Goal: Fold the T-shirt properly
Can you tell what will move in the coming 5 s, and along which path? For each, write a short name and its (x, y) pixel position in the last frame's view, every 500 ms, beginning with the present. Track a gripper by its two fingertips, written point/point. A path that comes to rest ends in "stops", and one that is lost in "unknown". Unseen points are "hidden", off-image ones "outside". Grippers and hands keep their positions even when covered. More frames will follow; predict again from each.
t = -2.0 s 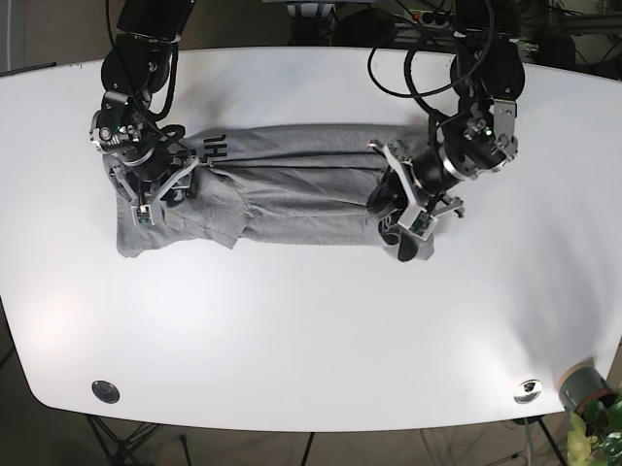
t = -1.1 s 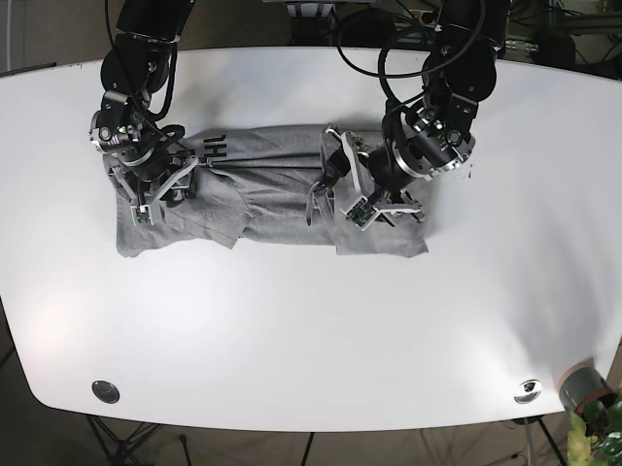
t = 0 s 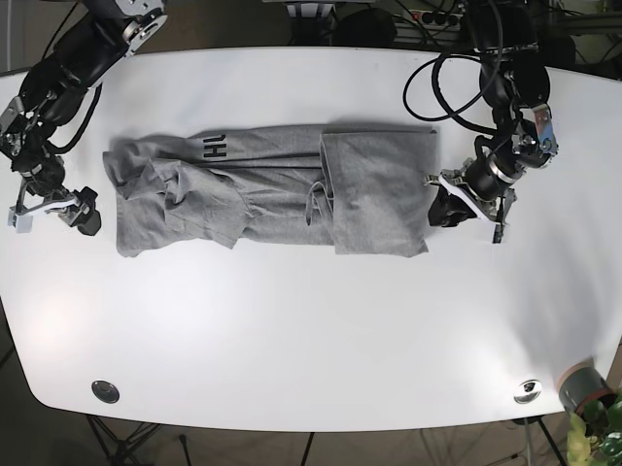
grey T-shirt with black lettering: (274, 190) (274, 190) (273, 188) (273, 190) (272, 196) (282, 197) (302, 198) (319, 199) (322, 198) (324, 200) (327, 199)
robot's left gripper: (445, 227)/(437, 226) (435, 214)/(429, 213) (423, 202)/(418, 200) (425, 202)/(420, 200) (415, 207)/(409, 206) (399, 210)/(394, 207) (394, 209)/(389, 206) (395, 208)/(389, 206) (393, 206)/(388, 203) (395, 206)/(389, 204) (458, 228)/(452, 226)
robot's right gripper: (94, 230)/(69, 210) (106, 214)/(92, 192) (155, 213)/(134, 197) (158, 198)/(154, 195) (138, 215)/(133, 214) (201, 218)/(195, 219) (283, 229)/(277, 231) (337, 229)/(331, 232) (372, 212)/(333, 231) (358, 213)/(317, 231) (347, 197)/(323, 209)

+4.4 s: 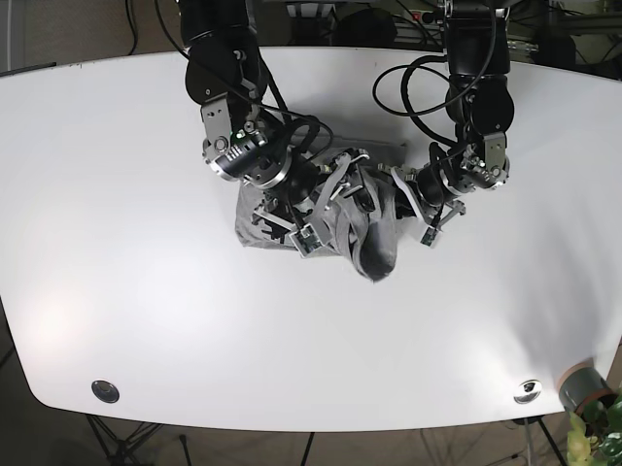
grey T-shirt with black lettering: (324, 200) (326, 199) (329, 198) (331, 197) (331, 197) (331, 197) (336, 198) (346, 200) (347, 200) (352, 198) (359, 195)
robot's left gripper: (393, 205)/(387, 202) (436, 227)/(430, 224) (493, 228)/(487, 226) (457, 233)/(451, 230) (411, 233)/(388, 220) (416, 199)/(395, 190) (429, 202)/(409, 194) (433, 221)/(411, 210) (422, 205)/(400, 193) (418, 192)/(396, 181) (426, 194)/(406, 182)
robot's right gripper: (365, 211)/(325, 230) (352, 197)/(319, 215) (383, 164)/(370, 174) (367, 197)/(353, 207) (290, 248)/(274, 253) (291, 233)/(278, 236) (264, 248)/(250, 250) (253, 274)/(239, 278) (256, 253)/(242, 256) (286, 231)/(273, 235) (243, 243)/(230, 245)

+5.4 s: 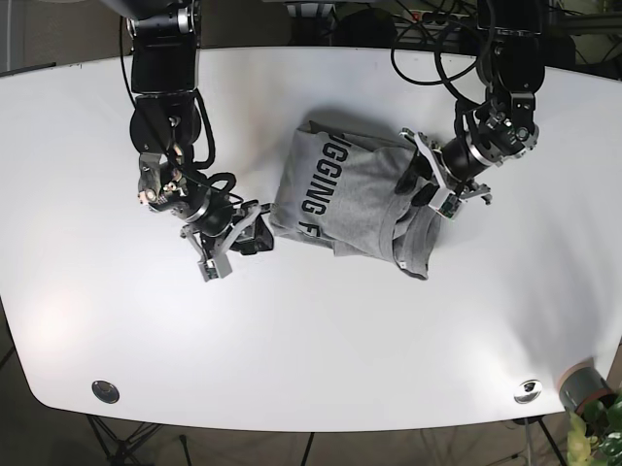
grey T-shirt with black lettering: (357, 196) (359, 195) (353, 202) (350, 206) (351, 207) (349, 209) (332, 217) (330, 213) (332, 207) stops
robot's left gripper: (415, 203)/(402, 194) (427, 194)/(414, 186) (418, 199)/(406, 193) (419, 219)/(407, 210) (427, 191)/(414, 181) (451, 204)/(437, 199) (424, 234)/(412, 229) (385, 268)/(373, 263) (404, 311)/(392, 304) (420, 323)/(385, 313) (363, 294)/(310, 274)
robot's right gripper: (268, 247)/(255, 249) (312, 222)/(299, 227) (274, 234)/(261, 235) (231, 247)/(219, 247) (250, 254)/(237, 255) (272, 252)/(258, 255) (256, 238)/(243, 240) (253, 198)/(240, 201) (281, 192)/(267, 196) (273, 214)/(258, 218) (217, 222)/(202, 223)

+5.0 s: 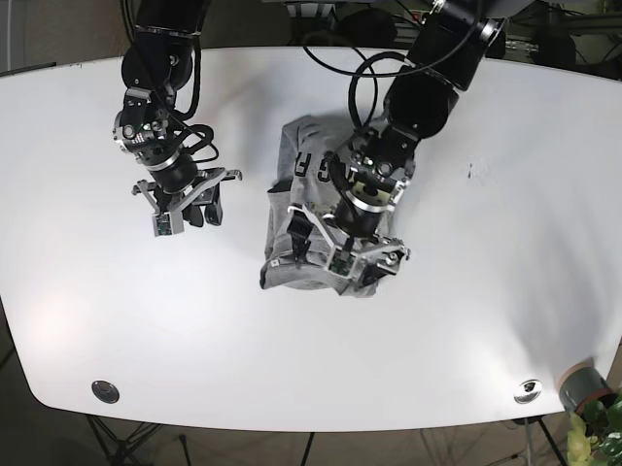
grey T-shirt with black lettering: (332, 207) (355, 210) (436, 221) (535, 211) (603, 188) (608, 184) stops
robot's left gripper: (363, 294)/(310, 274) (355, 230)/(311, 205) (450, 225)/(407, 209) (573, 203)/(536, 199) (620, 189)/(583, 182) (617, 227)/(579, 215) (515, 240)/(474, 222) (455, 226)/(408, 210) (433, 158)/(385, 141) (437, 69)/(389, 50) outside
robot's right gripper: (217, 222)/(202, 223) (202, 220)/(187, 220) (197, 221)/(182, 221) (195, 212)/(180, 212) (194, 204)/(179, 204) (196, 191)/(181, 191) (176, 194)/(161, 195) (166, 165)/(151, 166) (152, 123)/(138, 122) (160, 40)/(146, 40) outside

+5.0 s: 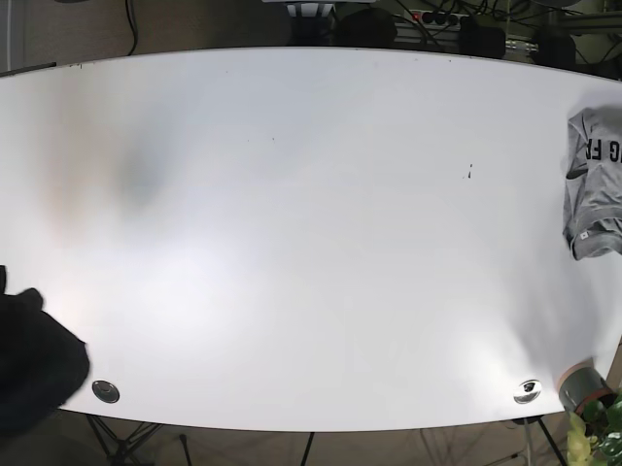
black T-shirt: (19, 361) (219, 240) (302, 191) stops
robot's left gripper: outside outside outside (457, 18)/(407, 3) (465, 59)/(411, 45) (482, 106)/(419, 98) (517, 140)/(459, 150) (555, 157)/(500, 174) (579, 147)/(527, 168) outside/(583, 161) outside/(596, 152)
robot's right gripper: outside outside outside outside (160, 30)/(145, 32) (164, 107)/(147, 110) (198, 167)/(181, 171) (259, 191)/(238, 203) (343, 162)/(322, 193) (395, 117)/(388, 151) (422, 129)/(413, 161)

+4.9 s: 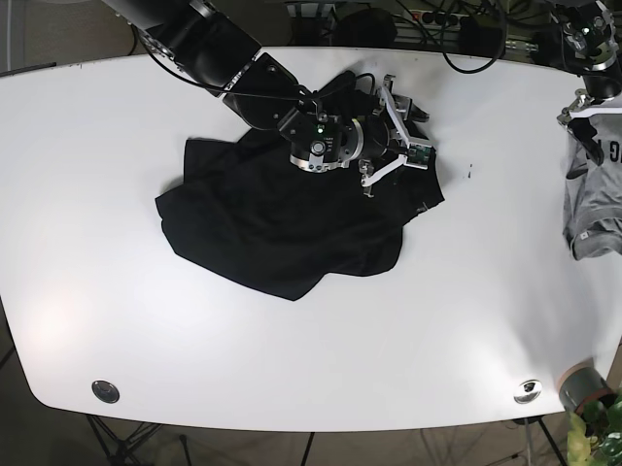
black T-shirt: (305, 189) (305, 189) (305, 189) (303, 192) (277, 203) (265, 234) (252, 265) (232, 291) (216, 312) (216, 309) (216, 307)
robot's left gripper: outside/(600, 152) outside/(595, 152) outside/(594, 152) outside/(591, 145) (616, 127)/(572, 152) (546, 160)/(494, 173) (485, 167)/(430, 170) (416, 172)/(358, 158) (382, 228)/(325, 202) (371, 255)/(320, 228) (369, 246)/(321, 220)
robot's right gripper: (421, 125)/(412, 158) (420, 134)/(408, 164) (418, 129)/(408, 159) (406, 154)/(405, 157) (356, 220)/(354, 222) (291, 314)/(288, 317) (186, 445)/(182, 447) outside outside outside outside

